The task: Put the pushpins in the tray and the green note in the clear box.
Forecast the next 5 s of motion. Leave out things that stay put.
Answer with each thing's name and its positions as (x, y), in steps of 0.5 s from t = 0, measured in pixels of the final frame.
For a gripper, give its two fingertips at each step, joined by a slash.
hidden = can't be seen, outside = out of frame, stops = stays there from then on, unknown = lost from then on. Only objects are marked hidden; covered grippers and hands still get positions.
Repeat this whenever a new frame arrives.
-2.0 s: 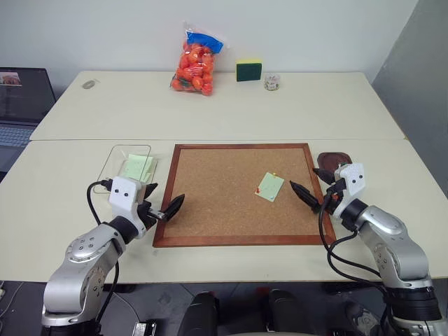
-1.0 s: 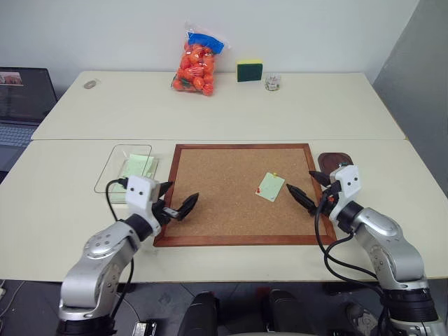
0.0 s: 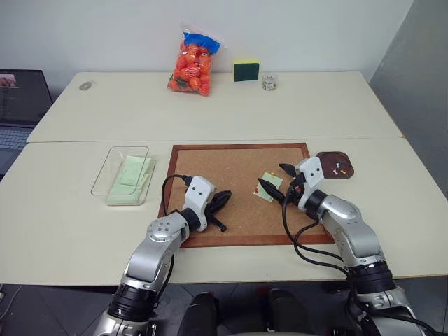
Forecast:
yellow pushpin: (274, 174) (274, 174) (274, 174) hidden hidden hidden hidden hidden (323, 158) stops
right gripper: (258, 178)/(279, 165) (258, 179)/(277, 167) (265, 175)/(272, 170) (269, 173)/(271, 171) (299, 156)/(302, 155) (327, 149)/(330, 147) (326, 158)/(329, 156) (319, 155)/(342, 153) (278, 181)/(297, 167) (260, 201)/(275, 185) (259, 200)/(269, 188)

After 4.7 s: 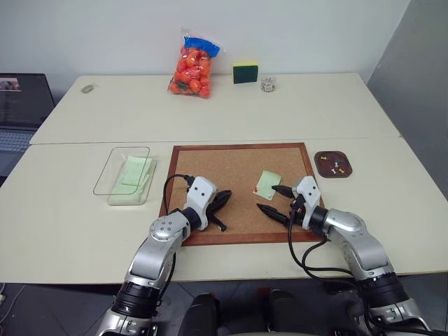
white pushpin: (271, 197) hidden hidden hidden hidden hidden hidden (322, 165) stops
right gripper: (256, 204)/(271, 187) (260, 198)/(268, 189) (264, 192)/(265, 190) (296, 170)/(298, 169) (328, 148)/(331, 147) (325, 159)/(329, 157) (324, 155)/(340, 154) (310, 156)/(337, 153) (255, 187)/(274, 169) (251, 189)/(263, 176) (246, 190)/(252, 183)

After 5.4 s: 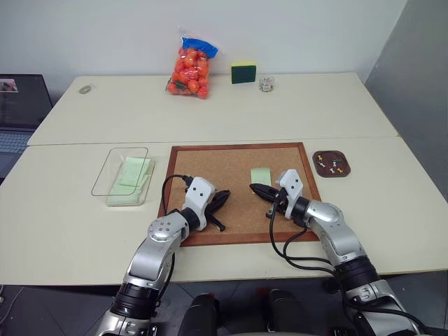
green note: (262, 181) (262, 181) (262, 181) (262, 181) (263, 177) (268, 160) (271, 166) (261, 174) (254, 179) (253, 180) (248, 180)
left gripper: (228, 190)/(230, 192) (228, 190)/(230, 192) (228, 191)/(230, 192) (227, 191)/(230, 192) (227, 191)/(230, 192) (227, 190)/(229, 191) (227, 186)/(229, 185) (242, 183)/(239, 166) (248, 187)/(249, 171) (250, 183)/(251, 179) (249, 182)/(250, 180)
right gripper: (249, 186)/(251, 184) (249, 188)/(252, 184) (246, 193)/(254, 184) (244, 191)/(250, 184) (248, 184)/(250, 182) (254, 165)/(255, 163) (256, 169)/(258, 167) (248, 180)/(249, 177) (242, 186)/(243, 183) (240, 186)/(242, 183) (246, 176)/(248, 173)

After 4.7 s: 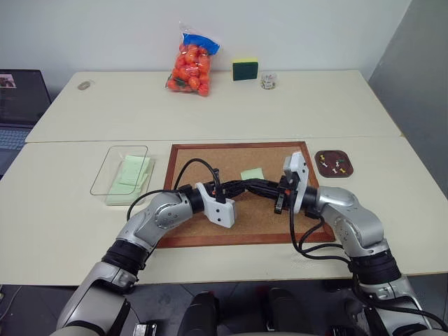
green note: (253, 178) (244, 181) (242, 181) (249, 181) (257, 178) (265, 174) (265, 174) (225, 143) (137, 143) (127, 165) (130, 171)
left gripper: (249, 183)/(250, 181) (249, 182)/(250, 180) (247, 181)/(248, 179) (254, 178)/(255, 179) (258, 176)/(259, 179) (260, 176)/(262, 178) (260, 176)/(262, 178) (222, 148)/(224, 149) (139, 150)/(141, 150) (108, 161)/(130, 160) (133, 155)/(169, 156)
right gripper: (242, 183)/(244, 181) (250, 169)/(251, 167) (250, 171)/(252, 169) (289, 141)/(290, 140) (311, 144)/(314, 143) (328, 158)/(330, 155) (320, 149)/(343, 146) (287, 156)/(308, 140) (253, 164)/(270, 143) (245, 166)/(262, 145) (247, 165)/(265, 144)

